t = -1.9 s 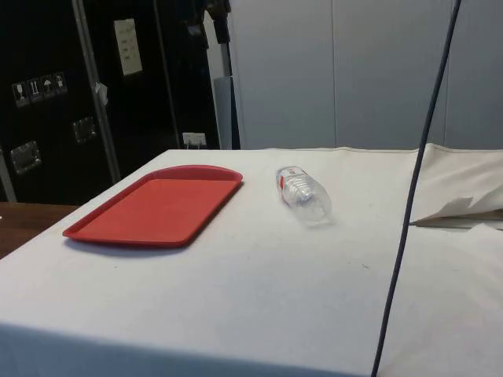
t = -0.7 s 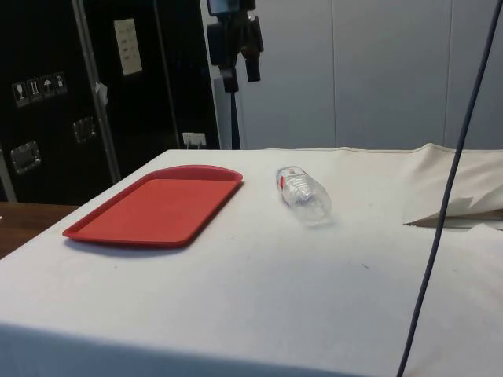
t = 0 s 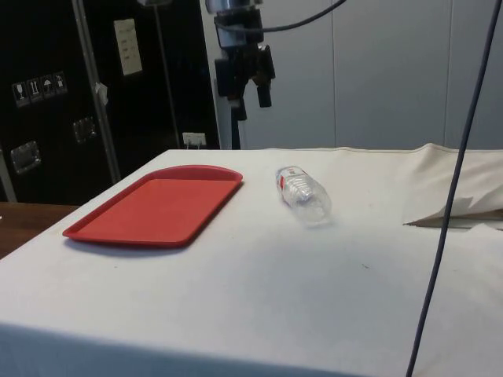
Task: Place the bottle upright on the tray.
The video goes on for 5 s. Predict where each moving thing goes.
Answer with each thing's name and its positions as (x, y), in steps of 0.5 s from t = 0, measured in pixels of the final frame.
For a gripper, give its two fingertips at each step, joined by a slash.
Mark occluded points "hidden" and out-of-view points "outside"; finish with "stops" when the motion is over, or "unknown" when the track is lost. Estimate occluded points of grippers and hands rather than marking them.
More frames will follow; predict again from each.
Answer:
black two-finger gripper: (240, 120)/(266, 107) (244, 136)/(273, 121) (251, 140)/(281, 125) (256, 144)/(287, 128) (261, 145)/(293, 129) (263, 150)/(298, 133) (264, 154)/(300, 137) (265, 156)/(302, 140) (270, 158)/(307, 142) (274, 159)/(312, 144) (273, 161)/(312, 148)

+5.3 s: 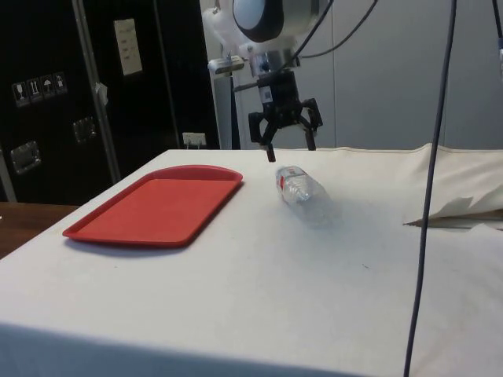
black two-finger gripper: (272, 162)/(312, 150) (272, 164)/(312, 153) (272, 166)/(313, 157) (272, 168)/(313, 160) (272, 171)/(313, 163) (274, 176)/(314, 169) (275, 183)/(316, 176) (273, 189)/(314, 181) (277, 192)/(312, 184) (281, 194)/(309, 188) (285, 195)/(307, 190)

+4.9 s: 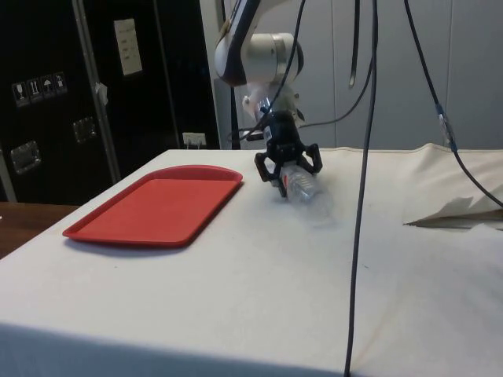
clear plastic bottle: (304, 192) (303, 182) (298, 175) (291, 167) (283, 163) (277, 157) (272, 151) (277, 142) (285, 133) (293, 124) (291, 119)
black two-finger gripper: (284, 196)/(307, 190) (289, 191)/(306, 187) (284, 183)/(301, 179) (276, 174)/(294, 170) (268, 169)/(286, 165) (261, 162)/(280, 158) (256, 154)/(274, 150) (260, 143)/(278, 140) (266, 134)/(285, 131) (273, 123)/(291, 121) (270, 116)/(289, 115)

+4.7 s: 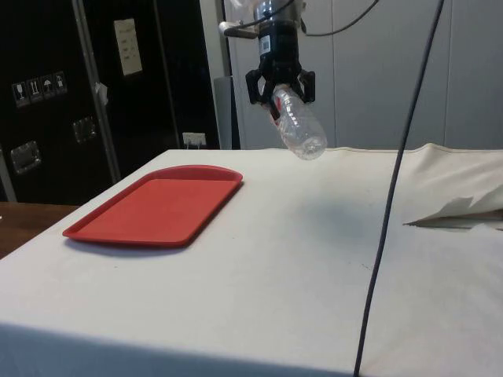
clear plastic bottle: (296, 121) (288, 118) (279, 117) (269, 119) (252, 123) (231, 129) (214, 130) (208, 129) (201, 127) (193, 124) (185, 123)
black two-finger gripper: (276, 119)/(294, 117) (267, 114)/(286, 113) (257, 112)/(276, 111) (247, 113)/(266, 111) (231, 116)/(249, 114) (210, 121)/(229, 119) (194, 123)/(213, 120) (187, 121)/(205, 118) (181, 118)/(199, 116) (175, 115)/(193, 114) (167, 115)/(185, 113)

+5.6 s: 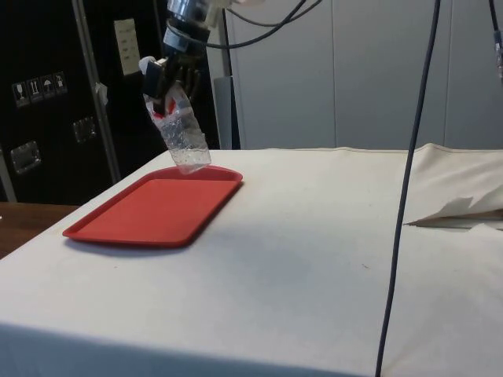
clear plastic bottle: (175, 122) (167, 123) (161, 125) (156, 126) (153, 130) (149, 138) (145, 146) (141, 154) stops
black two-finger gripper: (158, 115)/(174, 114) (152, 117)/(167, 115) (146, 119)/(161, 117) (142, 121)/(156, 119) (139, 124)/(153, 123) (136, 133)/(149, 131) (132, 141)/(145, 139) (129, 150)/(142, 147) stops

